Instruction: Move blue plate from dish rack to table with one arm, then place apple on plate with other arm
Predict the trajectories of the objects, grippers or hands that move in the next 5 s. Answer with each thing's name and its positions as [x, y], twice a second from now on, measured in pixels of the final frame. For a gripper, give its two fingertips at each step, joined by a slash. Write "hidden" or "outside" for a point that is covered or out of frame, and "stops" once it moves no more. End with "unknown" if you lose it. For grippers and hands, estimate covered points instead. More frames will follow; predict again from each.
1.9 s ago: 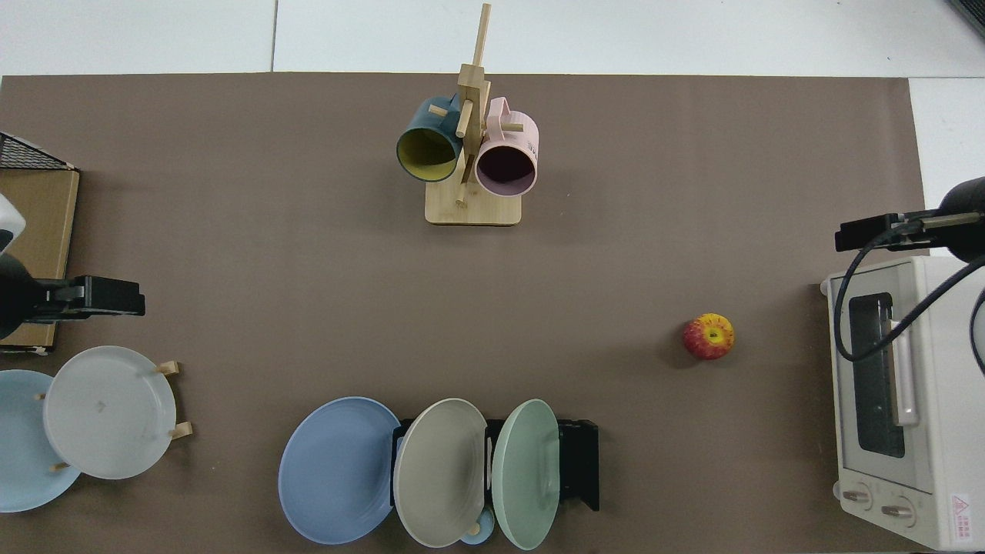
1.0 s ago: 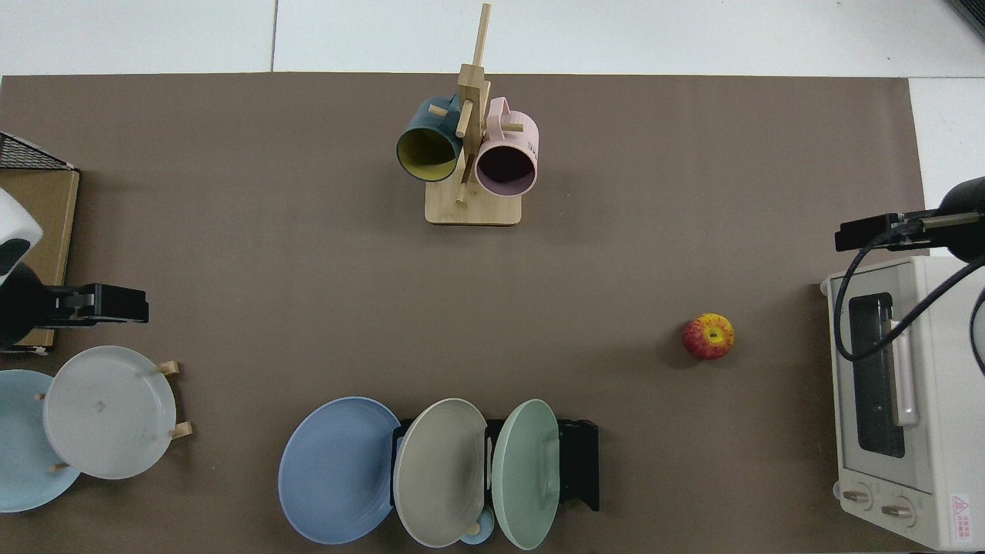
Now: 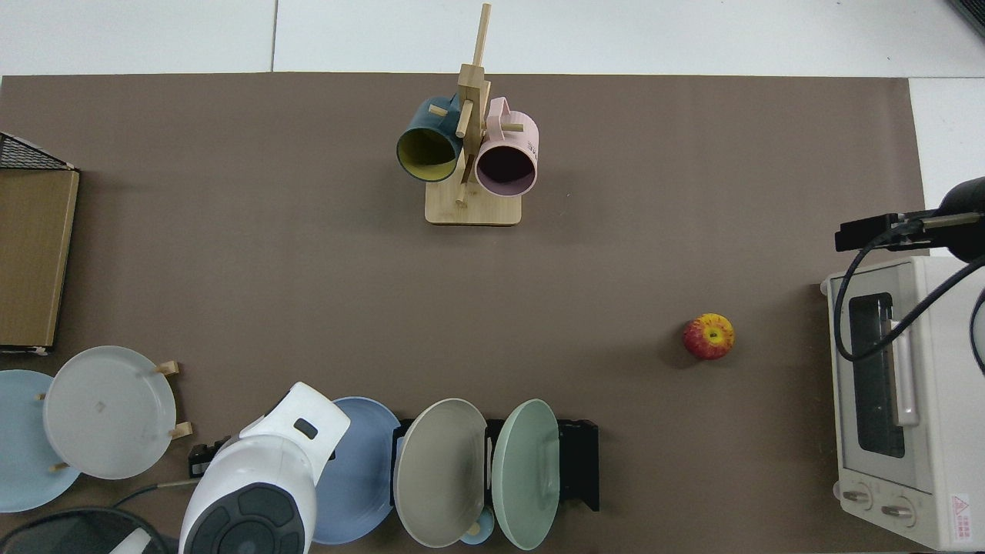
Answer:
blue plate: [340, 469] [340, 469] [340, 469] [340, 470] [336, 467] [290, 383] [367, 305] [470, 304] [492, 316] stops
robot's left gripper: [301, 433]/[229, 445] [306, 436]/[236, 447] [316, 444]/[251, 452] [300, 461]/[280, 462] [301, 473]/[293, 474] [222, 401]/[212, 402] [304, 295]/[297, 298] [449, 322]/[444, 324] [447, 328]/[434, 333] [399, 300]/[344, 319] [196, 277]/[118, 290]
robot's right gripper: [920, 239]/[842, 243] [920, 239]/[842, 243] [920, 239]/[842, 243] [920, 239]/[842, 243] [846, 255]/[773, 261] [779, 286]/[717, 292] [762, 305]/[703, 310] [738, 315]/[682, 320] [730, 324]/[676, 329] [727, 334]/[674, 339] [724, 330]/[673, 335]

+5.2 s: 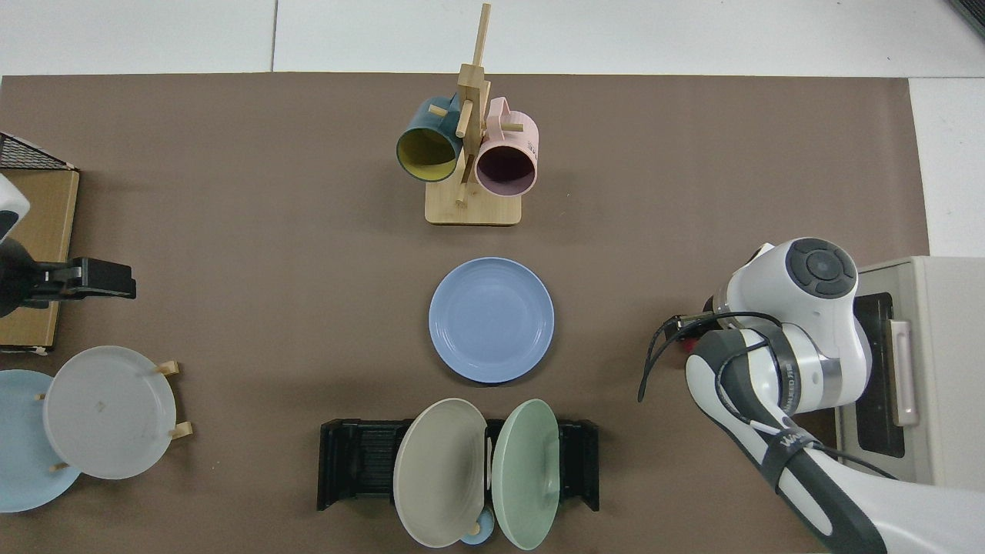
red-yellow apple: [708, 336] [716, 322] [760, 299] [689, 303] [577, 314] [494, 312] stops
robot's left gripper: [127, 290]/[44, 300] [117, 284]/[31, 292] stops
robot's right gripper: [718, 331]/[677, 335] [731, 313]/[687, 318] [782, 287]/[729, 292] [731, 294]/[677, 299] [589, 309]/[539, 308] [510, 300]/[466, 298] [514, 312]/[473, 310] [520, 304]/[465, 302] [568, 274]/[504, 277] [729, 220]/[657, 228] [883, 209]/[811, 220]

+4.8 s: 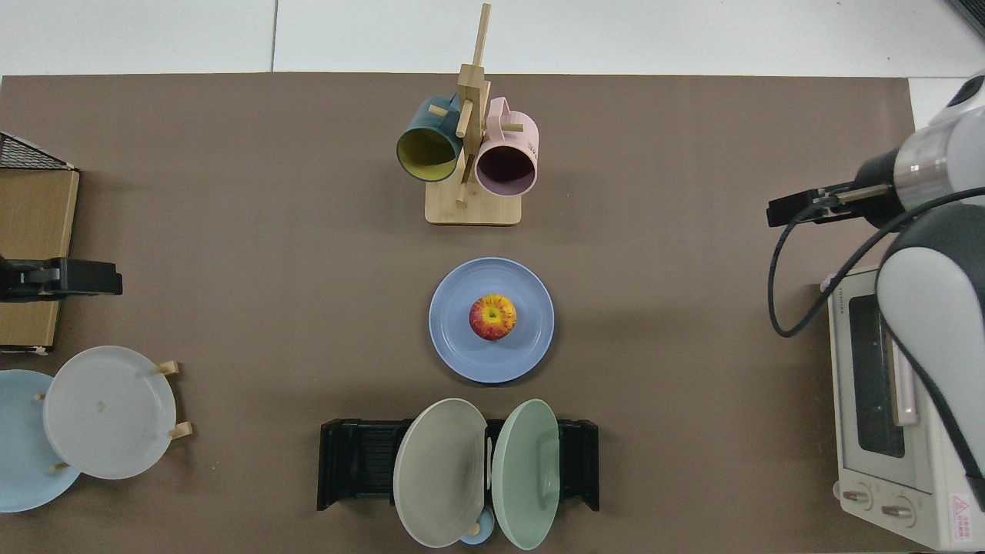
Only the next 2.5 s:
robot's right gripper: [844, 208]/[771, 218] [888, 215]/[816, 227] [905, 222]/[831, 232] [916, 229]/[843, 237] stops

